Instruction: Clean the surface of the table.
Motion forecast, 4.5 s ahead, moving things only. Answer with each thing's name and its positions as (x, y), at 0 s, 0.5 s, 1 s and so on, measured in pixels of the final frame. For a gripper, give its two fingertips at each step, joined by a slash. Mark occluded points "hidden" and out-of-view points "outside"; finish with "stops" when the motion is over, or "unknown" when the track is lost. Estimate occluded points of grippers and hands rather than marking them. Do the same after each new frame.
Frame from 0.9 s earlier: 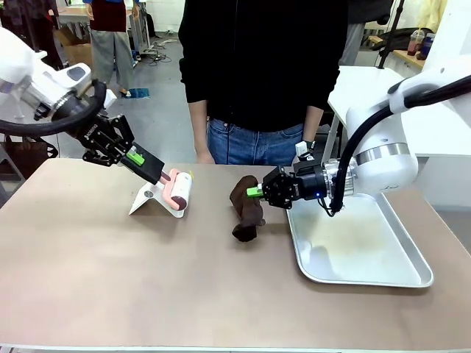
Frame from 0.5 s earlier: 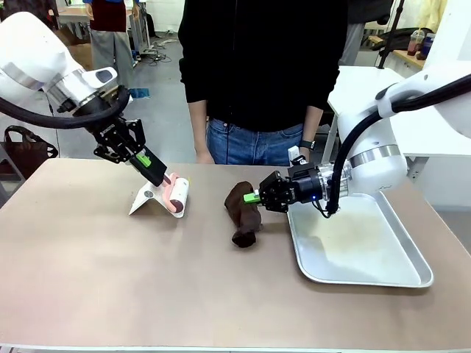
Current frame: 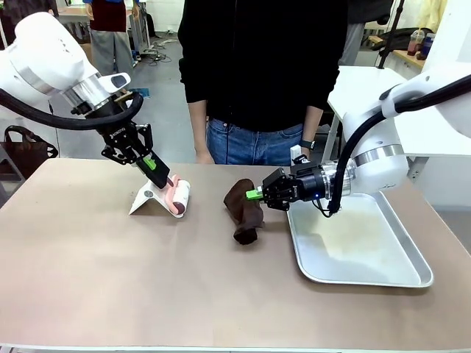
dark brown cloth: (245, 210) (247, 211) (250, 214) (253, 218) (256, 221) stops
robot's left gripper: (154, 170)/(148, 173) (163, 163)/(137, 175) (159, 162)/(135, 173) (144, 157)/(115, 171) (103, 146)/(80, 168) (45, 154)/(41, 185) (16, 157)/(28, 190) (23, 155)/(36, 188) stops
robot's right gripper: (247, 200)/(247, 197) (253, 206)/(249, 191) (255, 209)/(250, 191) (257, 210)/(242, 189) (283, 193)/(255, 184) (311, 192)/(289, 167) (372, 191)/(375, 153) (395, 199)/(407, 161) (394, 196)/(404, 158) (394, 196)/(405, 158)

